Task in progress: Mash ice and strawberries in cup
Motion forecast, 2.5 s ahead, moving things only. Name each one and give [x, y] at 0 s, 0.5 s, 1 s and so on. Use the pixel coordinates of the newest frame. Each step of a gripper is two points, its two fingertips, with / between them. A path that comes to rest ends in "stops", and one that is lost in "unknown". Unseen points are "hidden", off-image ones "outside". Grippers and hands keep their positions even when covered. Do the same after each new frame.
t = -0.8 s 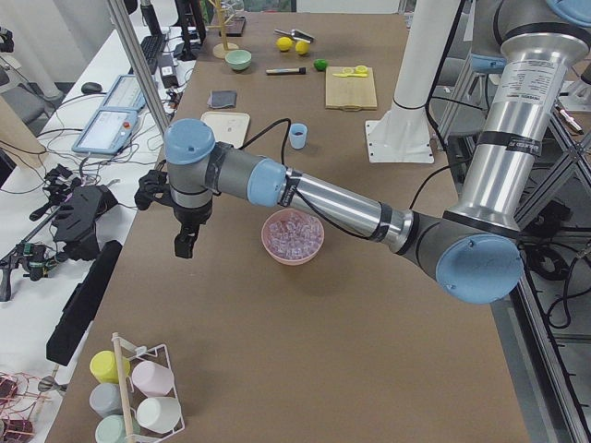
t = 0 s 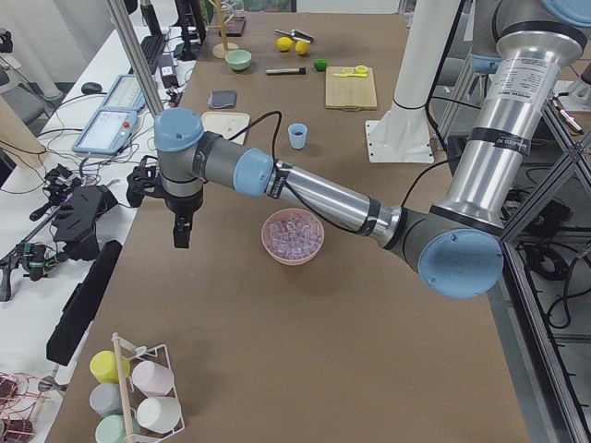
robot's left gripper: [184, 246]/[189, 216] [183, 266]/[187, 235] [183, 277]/[187, 247] [185, 273]/[189, 242] stops

